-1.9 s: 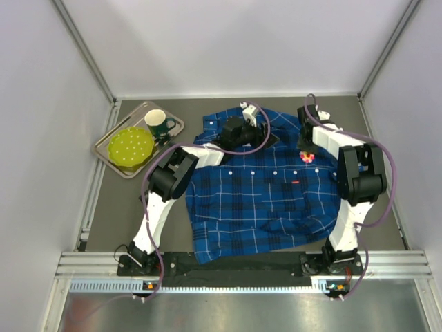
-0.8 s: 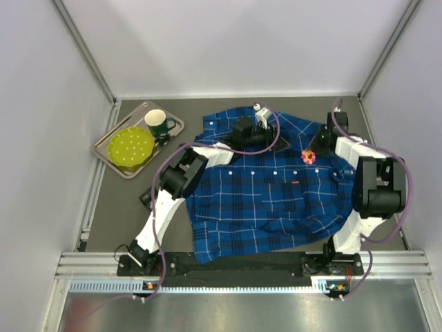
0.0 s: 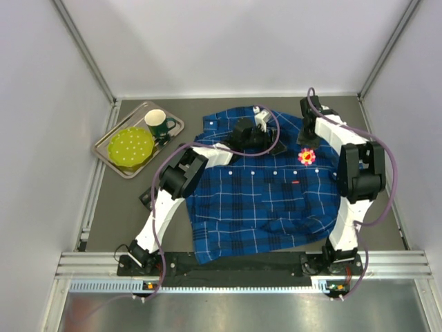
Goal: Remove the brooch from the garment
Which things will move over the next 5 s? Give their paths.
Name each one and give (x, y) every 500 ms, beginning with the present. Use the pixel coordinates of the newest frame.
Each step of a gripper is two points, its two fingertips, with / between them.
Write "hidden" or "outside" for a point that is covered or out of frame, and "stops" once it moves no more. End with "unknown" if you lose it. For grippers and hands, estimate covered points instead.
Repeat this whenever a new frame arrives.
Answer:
pink flower brooch: (307, 156) (307, 157) (306, 157) (306, 157) (307, 157) (307, 158) (313, 162) (312, 162) (310, 160) (307, 156) (305, 151)
left gripper: (281, 153)/(287, 148) (281, 152)/(287, 148) (282, 152)/(287, 147) (285, 154)/(291, 149) (291, 157)/(296, 152) (296, 160)/(302, 156) (296, 156)/(301, 153) (301, 154)/(306, 150) (300, 156)/(304, 153) (297, 159)/(302, 156) (295, 162)/(300, 158)
right gripper: (303, 146)/(309, 148) (302, 147)/(308, 148) (301, 147)/(307, 149) (302, 148)/(307, 150) (304, 149)/(309, 152) (306, 151)/(310, 154) (320, 160)/(323, 165) (319, 160)/(322, 165) (317, 157)/(319, 162) (314, 152)/(317, 157) (312, 146)/(315, 151)

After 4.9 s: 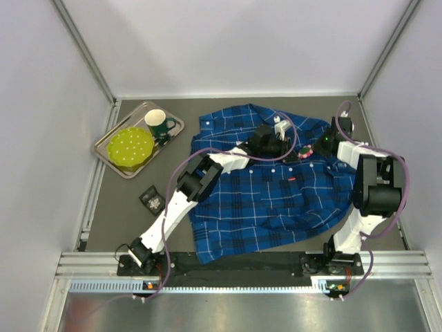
pink flower brooch: (305, 151) (303, 149) (305, 150) (305, 151) (305, 146) (305, 149) (306, 149) (306, 148) (308, 143) (309, 141) (307, 138)
left gripper: (295, 162)/(300, 158) (296, 162)/(300, 159) (298, 162)/(303, 159) (296, 159)/(301, 156) (288, 144)/(293, 140) stops
right gripper: (312, 147)/(316, 151) (308, 142)/(312, 148) (307, 142)/(311, 149) (308, 147)/(311, 151) (310, 142)/(314, 147) (308, 143)/(312, 148) (309, 144)/(312, 149) (311, 145)/(314, 150) (314, 140)/(317, 144) (315, 137)/(319, 140) (312, 134)/(316, 136)

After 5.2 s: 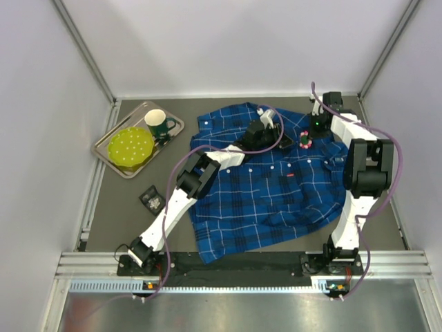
pink flower brooch: (305, 140) (305, 139) (303, 140) (301, 141) (301, 141) (302, 141) (302, 142) (302, 142) (302, 142) (299, 140) (296, 139)
right gripper: (310, 134)/(314, 137) (309, 134)/(313, 136) (303, 136)/(307, 138) (298, 137)/(303, 139) (300, 136)/(304, 138) (304, 138)/(308, 140) (306, 140)/(310, 142) (307, 140)/(311, 142) (307, 139)/(311, 142) (301, 135)/(305, 137) (295, 133)/(299, 134)

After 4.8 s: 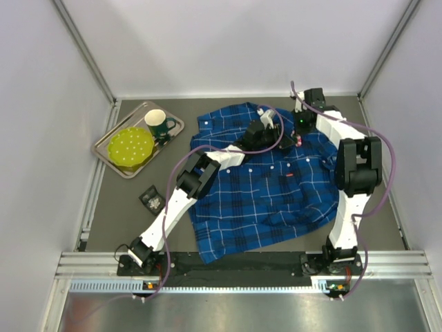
pink flower brooch: (297, 139) (296, 139) (299, 137) (302, 141) (304, 142) (303, 146) (301, 146) (298, 143) (298, 142) stops
right gripper: (296, 133)/(301, 135) (296, 132)/(300, 134) (303, 130)/(308, 133) (309, 134)/(313, 137) (310, 138)/(314, 142) (309, 144)/(313, 147) (306, 144)/(310, 147) (300, 140)/(305, 143) (300, 138)/(305, 140) (302, 137)/(306, 140) (306, 135)/(310, 138)

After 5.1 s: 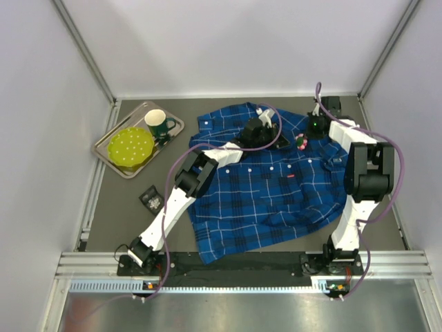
pink flower brooch: (301, 141) (302, 143) (302, 145) (301, 151) (298, 150) (298, 150) (294, 145) (292, 143) (291, 143) hidden (290, 138)
left gripper: (285, 146)/(289, 143) (285, 146)/(289, 143) (285, 147)/(289, 144) (283, 145)/(288, 142) (280, 141)/(287, 138) (305, 152)/(314, 148) (294, 147)/(301, 142) (288, 143)/(295, 138) stops
right gripper: (307, 135)/(311, 138) (308, 137)/(312, 139) (309, 140)/(313, 143) (297, 148)/(302, 153) (294, 138)/(303, 145) (315, 138)/(323, 147) (308, 140)/(317, 150) (301, 138)/(308, 148) (298, 136)/(304, 145) stops

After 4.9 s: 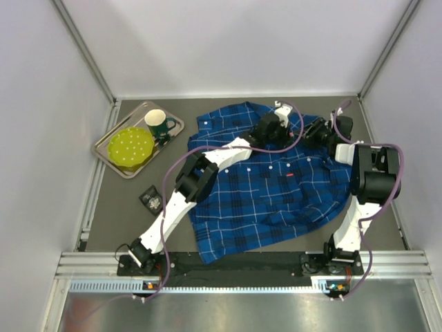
right gripper: (301, 133)/(307, 145) (303, 140)/(308, 147) (307, 137)/(311, 143) (307, 138)/(311, 143) (307, 138)/(311, 144) (309, 142)/(312, 146) (306, 143)/(310, 147) (303, 144)/(309, 148) (302, 143)/(308, 149) (308, 138)/(316, 149) (306, 137)/(313, 148)

